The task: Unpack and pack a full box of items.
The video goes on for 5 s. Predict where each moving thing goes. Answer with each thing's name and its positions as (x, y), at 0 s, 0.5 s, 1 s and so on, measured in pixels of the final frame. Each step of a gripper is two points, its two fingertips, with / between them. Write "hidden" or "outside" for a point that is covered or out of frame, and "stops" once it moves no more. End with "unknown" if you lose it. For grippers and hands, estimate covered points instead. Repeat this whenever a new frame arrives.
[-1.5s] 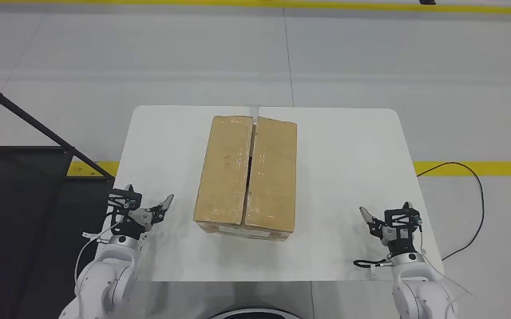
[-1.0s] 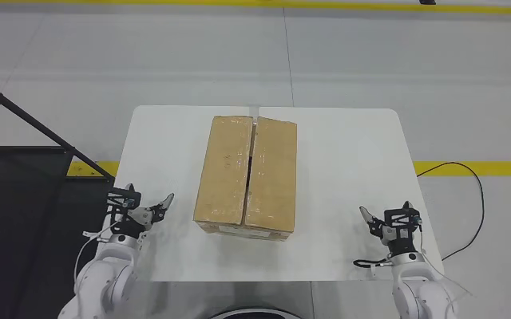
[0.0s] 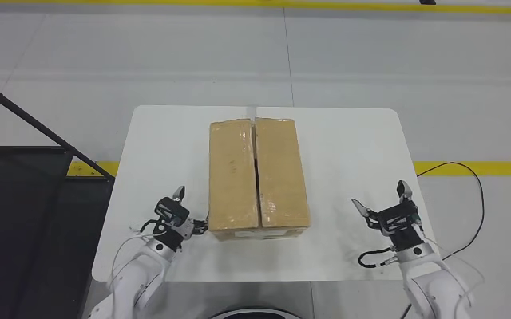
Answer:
brown cardboard box: (258, 179) (259, 179) (259, 179) (259, 179) (256, 174) (253, 167) (252, 165) (252, 165) (253, 165) (259, 165) (258, 164)
robot's left gripper: (178, 185)/(220, 212) (165, 181)/(208, 204) (153, 176)/(197, 193) (143, 175)/(189, 191) (139, 179)/(185, 193) (143, 180)/(188, 194) (176, 180)/(217, 206) (191, 187)/(229, 221) (186, 188)/(224, 221) (204, 186)/(240, 223) (219, 189)/(254, 229)
robot's right gripper: (349, 201)/(402, 180) (344, 207)/(396, 181) (324, 248)/(366, 206) (299, 236)/(340, 197) (294, 219)/(337, 184) (294, 204)/(340, 175) (314, 201)/(365, 175) (318, 201)/(367, 175) (321, 204)/(370, 178) (324, 203)/(374, 178) (321, 208)/(368, 180)

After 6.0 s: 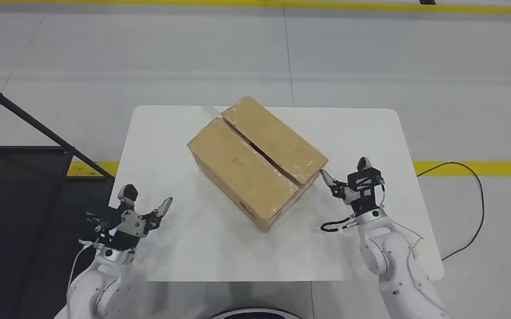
brown cardboard box: (257, 162) (256, 161) (255, 160) (255, 160) (256, 162) (261, 167) (266, 171) (271, 174) stops
robot's left gripper: (125, 185)/(173, 200) (106, 186)/(157, 192) (92, 159)/(142, 157) (129, 124)/(176, 135) (158, 126)/(200, 146) (163, 138)/(204, 163) (168, 155)/(209, 181) (177, 165)/(217, 195) (183, 171)/(223, 203) (138, 171)/(188, 191) (97, 185)/(154, 197)
robot's right gripper: (317, 172)/(362, 158) (321, 161)/(368, 148) (335, 176)/(390, 152) (353, 186)/(412, 164) (358, 187)/(418, 165) (359, 189)/(419, 166) (356, 190)/(416, 168) (353, 189)/(411, 166) (351, 187)/(408, 164) (351, 187)/(408, 164) (347, 178)/(385, 155)

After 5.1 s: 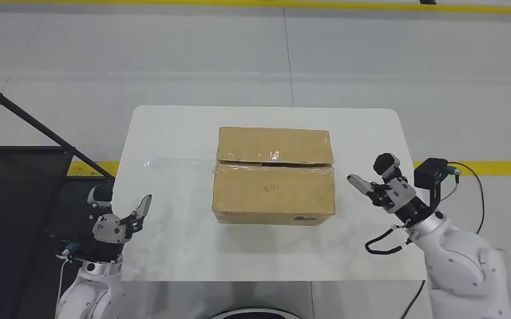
brown cardboard box: (274, 176) (274, 176) (274, 176) (272, 176) (270, 176) (269, 178) (269, 181) (268, 184) stops
robot's left gripper: (95, 186)/(152, 197) (94, 187)/(152, 198) (101, 180)/(152, 190) (102, 181)/(152, 190) (102, 182)/(152, 191) (103, 183)/(153, 192) (122, 182)/(171, 202) (158, 194)/(202, 231) (170, 198)/(211, 236) stops
robot's right gripper: (347, 178)/(380, 155) (347, 180)/(377, 156) (358, 181)/(369, 167) (343, 174)/(344, 169) (330, 174)/(328, 169) (337, 182)/(325, 173) (347, 231)/(314, 202) (308, 269)/(299, 232) (350, 199)/(314, 187) (352, 189)/(315, 182) (328, 158)/(310, 181)

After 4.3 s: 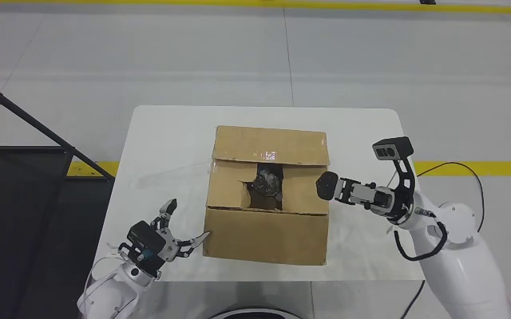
robot's left gripper: (169, 197)/(211, 233) (169, 197)/(211, 233) (169, 197)/(211, 233) (169, 197)/(211, 233) (169, 197)/(211, 233) (173, 198)/(215, 237) (138, 184)/(189, 204) (157, 182)/(204, 202) (169, 182)/(214, 204) (174, 184)/(219, 209) (142, 183)/(192, 201)
robot's right gripper: (353, 189)/(316, 182) (330, 165)/(310, 182) (326, 150)/(310, 176) (328, 115)/(309, 144) (330, 81)/(318, 111) (320, 87)/(314, 117) (297, 93)/(293, 114) (282, 113)/(283, 132) (259, 141)/(268, 159) (244, 145)/(253, 163) (236, 133)/(237, 152)

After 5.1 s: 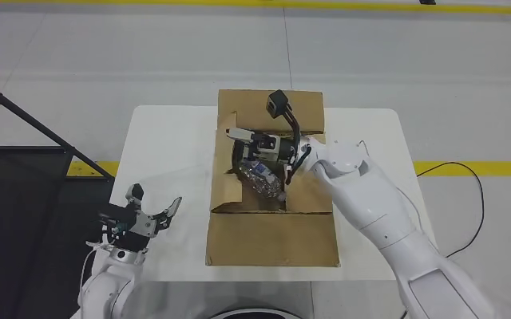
robot's left gripper: (131, 184)/(182, 199) (85, 195)/(140, 200) (75, 199)/(131, 202) (75, 196)/(132, 199) (105, 193)/(157, 204) (120, 183)/(168, 195) (110, 176)/(160, 186) (96, 183)/(145, 190) (69, 186)/(116, 189) (50, 151)/(102, 169) (157, 130)/(208, 170)
robot's right gripper: (228, 130)/(230, 149) (187, 131)/(199, 149) (168, 139)/(187, 157) (172, 138)/(190, 156) (182, 133)/(196, 153) (184, 133)/(197, 154) (187, 132)/(200, 153) (183, 135)/(198, 155) (176, 145)/(195, 161) (200, 143)/(212, 143) (311, 157)/(299, 143)

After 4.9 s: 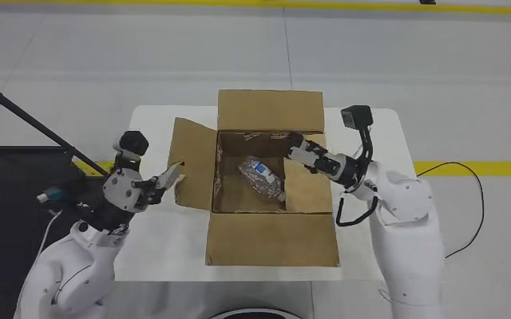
robot's left gripper: (130, 131)/(183, 167) (250, 136)/(298, 183) (260, 140)/(306, 183) (281, 162)/(321, 187) (281, 169)/(318, 188) (279, 176)/(317, 184) (284, 182)/(315, 178) (289, 180)/(317, 175) (300, 166)/(330, 170) (332, 160)/(367, 172) (344, 167)/(383, 178)
robot's right gripper: (290, 153)/(283, 141) (373, 166)/(349, 150) (376, 168)/(352, 151) (376, 168)/(352, 151) (376, 168)/(352, 151) (376, 168)/(352, 151) (376, 168)/(352, 151) (376, 168)/(352, 151) (377, 167)/(353, 151) (423, 170)/(399, 154) (459, 180)/(434, 165)

